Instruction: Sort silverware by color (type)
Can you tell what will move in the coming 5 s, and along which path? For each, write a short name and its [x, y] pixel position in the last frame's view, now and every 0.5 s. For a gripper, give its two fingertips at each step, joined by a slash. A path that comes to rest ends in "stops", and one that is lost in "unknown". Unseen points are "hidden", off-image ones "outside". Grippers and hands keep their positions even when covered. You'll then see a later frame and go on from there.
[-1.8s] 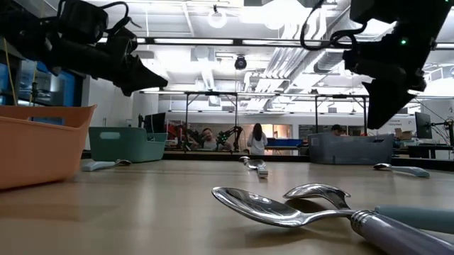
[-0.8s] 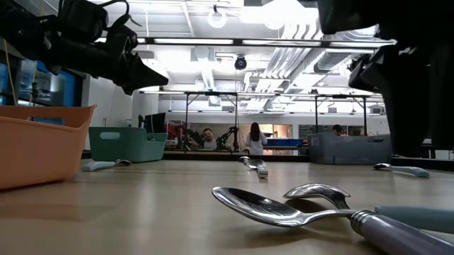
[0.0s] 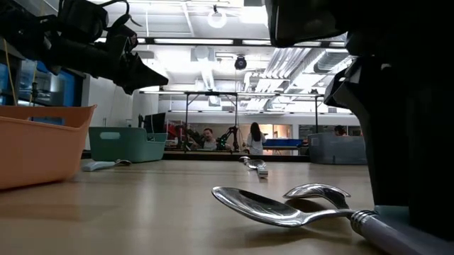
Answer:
spoon with blue handle: [348, 213] [344, 209] [333, 133] [335, 99] [348, 117] hidden hidden hidden hidden hidden hidden
robot's right gripper: outside/[400, 244] [388, 220]/[383, 219] [317, 81]/[317, 81] [342, 102]/[342, 102] [343, 131]/[343, 131] [346, 154]/[346, 154] [348, 150]/[348, 147] [325, 118]/[327, 117] [324, 122]/[324, 122] [342, 126]/[347, 127] [255, 117]/[265, 121]

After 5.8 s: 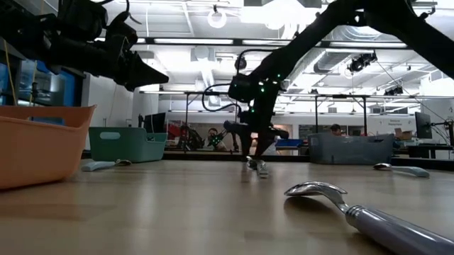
utensil with purple-gray handle: [253, 161] [263, 161] [251, 153] [233, 143] [219, 133] [202, 43] [192, 27] [187, 31] [181, 35] hidden hidden
orange plastic basket: [41, 146] [41, 146] [41, 146] [41, 146] [41, 146] [41, 146] [41, 146] [41, 146] [41, 146] [39, 142] [37, 137]
robot's left gripper: [168, 79]/[168, 79] [167, 81]/[167, 81] [167, 81]/[167, 81] [167, 80]/[167, 80] [168, 79]/[168, 78] [172, 59]/[170, 52] [195, 38]/[189, 25] [203, 31]/[201, 27] [197, 42]/[196, 39] [132, 46]/[131, 41] outside
robot's right gripper: [245, 158]/[254, 159] [260, 163]/[263, 163] [257, 157]/[257, 157] [227, 141]/[227, 141] [211, 125]/[211, 125] [199, 34]/[199, 34] [191, 11]/[191, 11] [191, 12]/[191, 12] [197, 3]/[200, 9] [228, 37]/[228, 37] [245, 63]/[245, 63]

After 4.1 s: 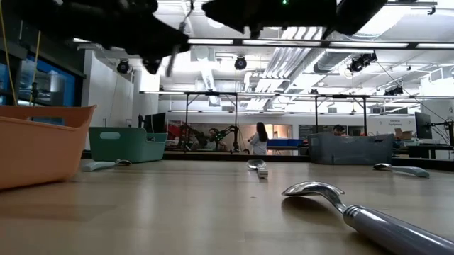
spoon with white handle: [260, 169] [260, 169] [261, 169] [261, 169] [261, 169] [261, 169] [261, 169] [261, 169] [261, 169] [261, 169] [249, 169]
orange plastic basket: [41, 146] [39, 141] [36, 136] [34, 132] [26, 143] [26, 143] [42, 146] stops
robot's left gripper: [189, 45]/[188, 42] [109, 39]/[108, 33] outside outside outside [54, 125]/[53, 124] [74, 129]/[74, 129] [63, 85]/[63, 85] [131, 80]/[131, 80] [166, 94]/[166, 94] [172, 96]/[172, 96]
robot's right gripper: [202, 8]/[205, 13] [232, 44]/[232, 44] [246, 62]/[246, 62] [250, 58]/[250, 58] [264, 58]/[264, 58] [274, 58]/[274, 58] [277, 64]/[277, 64] [285, 96]/[289, 98] [278, 125]/[289, 131] [259, 160]/[274, 163] [245, 158]/[258, 160]

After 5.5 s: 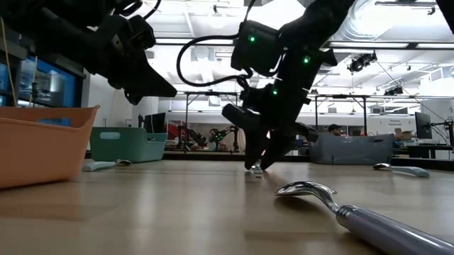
spoon with white handle: [257, 169] [251, 164] [246, 159] [239, 131] [230, 87] [221, 44] [218, 27] [205, 38] [153, 78] [138, 107] [135, 132]
robot's left gripper: [174, 94]/[174, 93] [177, 91]/[177, 91] [177, 94]/[177, 94] [180, 86]/[180, 86] [186, 68]/[185, 63] [210, 42]/[207, 30] [225, 27]/[224, 20] [219, 37]/[219, 36] [150, 88]/[151, 88] [135, 122]/[136, 122] [131, 138]/[132, 138]
robot's right gripper: [247, 171]/[260, 172] [253, 176]/[257, 176] [238, 166]/[238, 166] [213, 103]/[213, 103] [189, 33]/[189, 33] [205, 2]/[205, 2] outside [209, 9]/[213, 14] [227, 27]/[229, 28] [228, 32]/[228, 33] [228, 36]/[228, 36]

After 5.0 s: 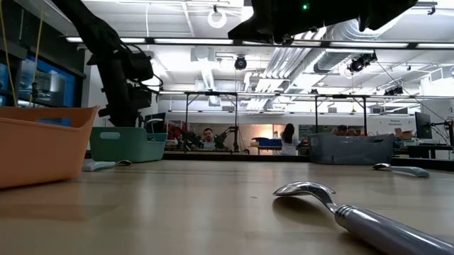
utensil with light blue handle: [402, 170] [402, 170] [402, 170] [402, 170] [402, 170] [402, 170] [386, 167] [352, 129] [344, 126] hidden hidden
robot's left gripper: [131, 138]/[132, 138] [130, 138]/[132, 138] [149, 102]/[151, 102] [173, 87]/[173, 86] [172, 87]/[172, 86] [172, 80]/[172, 79] [172, 79]/[172, 79] [167, 88]/[167, 88] stops
robot's right gripper: [228, 36]/[228, 36] [236, 29]/[236, 29] [288, 68]/[288, 68] [349, 114]/[350, 114] [371, 140]/[384, 137] [385, 176]/[400, 174] [366, 170]/[367, 170] [339, 131]/[339, 131] [333, 122]/[333, 122] [344, 154]/[344, 154] [336, 137]/[337, 135]

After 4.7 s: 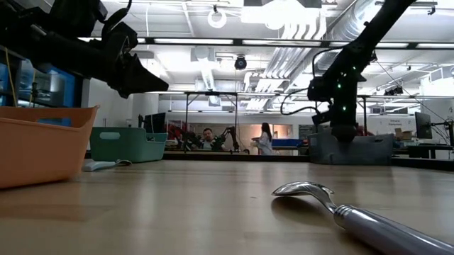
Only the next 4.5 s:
fork with purple-gray handle: [367, 221] [367, 221] [367, 221] [367, 221] [365, 219] [359, 213] [349, 203] [339, 193] [307, 187] [281, 187]
robot's left gripper: [167, 87]/[167, 87] [167, 88]/[167, 87] [167, 89]/[167, 88] [167, 89]/[167, 89] [165, 93]/[165, 93] [164, 96]/[164, 95] [164, 95]/[164, 95] [164, 95]/[164, 95] [159, 95]/[159, 94] [154, 97]/[154, 97]
robot's right gripper: [342, 154]/[342, 154] [333, 119]/[334, 117] [330, 107]/[330, 107] [347, 135]/[350, 142] [344, 160]/[355, 180] [304, 202]/[326, 209] [292, 183]/[303, 183] [280, 192]/[290, 191] [238, 173]/[239, 173] [191, 110]/[192, 110]

